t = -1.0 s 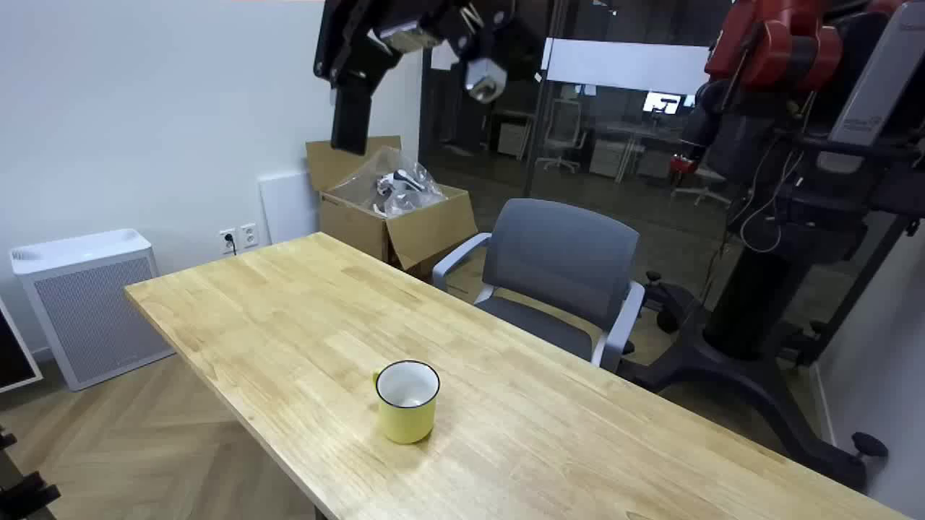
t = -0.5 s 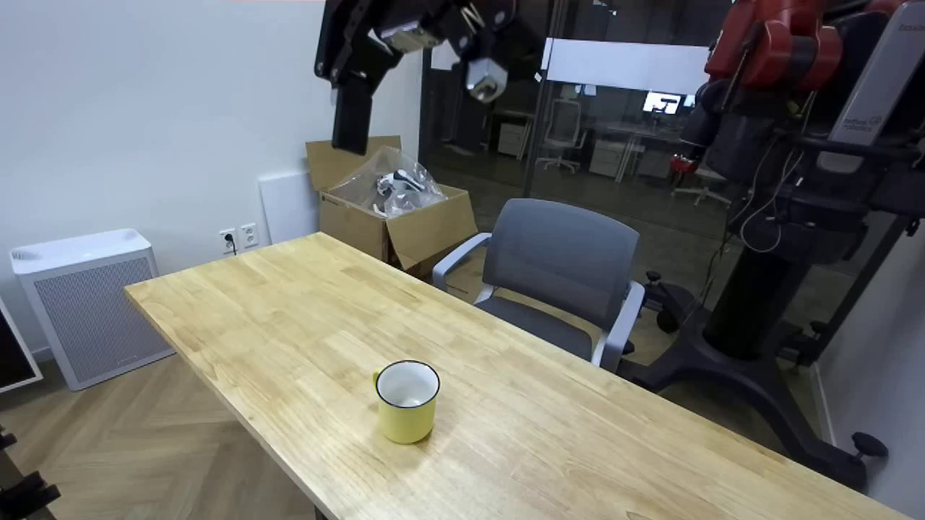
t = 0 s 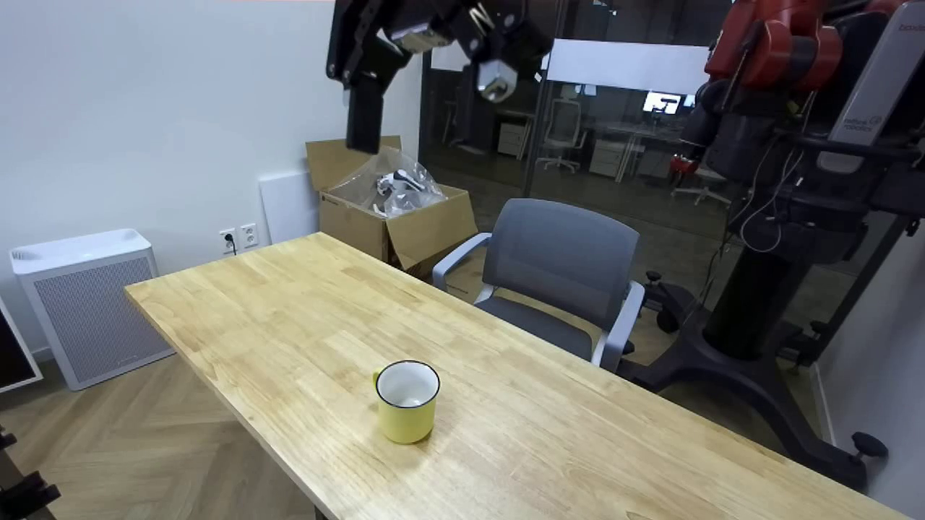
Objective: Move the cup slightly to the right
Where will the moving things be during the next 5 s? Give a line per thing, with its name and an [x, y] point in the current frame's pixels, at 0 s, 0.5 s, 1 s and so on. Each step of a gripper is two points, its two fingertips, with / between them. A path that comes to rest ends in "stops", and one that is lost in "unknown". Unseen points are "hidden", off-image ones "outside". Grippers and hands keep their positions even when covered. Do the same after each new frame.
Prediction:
gripper: [473, 146]/[372, 149] [576, 169]/[481, 166] [526, 264]/[446, 246] [517, 290]/[438, 276] [523, 304]/[453, 298] [477, 338]/[419, 329] [474, 344]/[416, 336] [464, 368]/[408, 361] [458, 391]/[402, 385] [447, 402]/[414, 398] [437, 398]/[430, 397]

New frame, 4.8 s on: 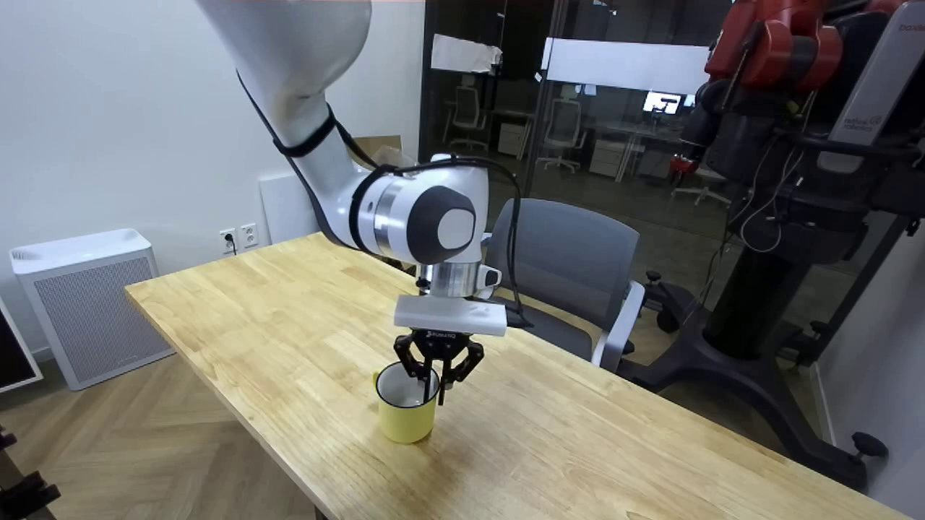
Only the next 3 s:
yellow enamel mug: [408, 402] [405, 402] [418, 402] [437, 409] [456, 417] stops
gripper: [441, 400]/[426, 399] [436, 396]/[430, 395] [448, 395]/[442, 394] [476, 403]/[470, 400] [489, 425]/[483, 420] [490, 430]/[485, 425] [502, 430]/[479, 406]

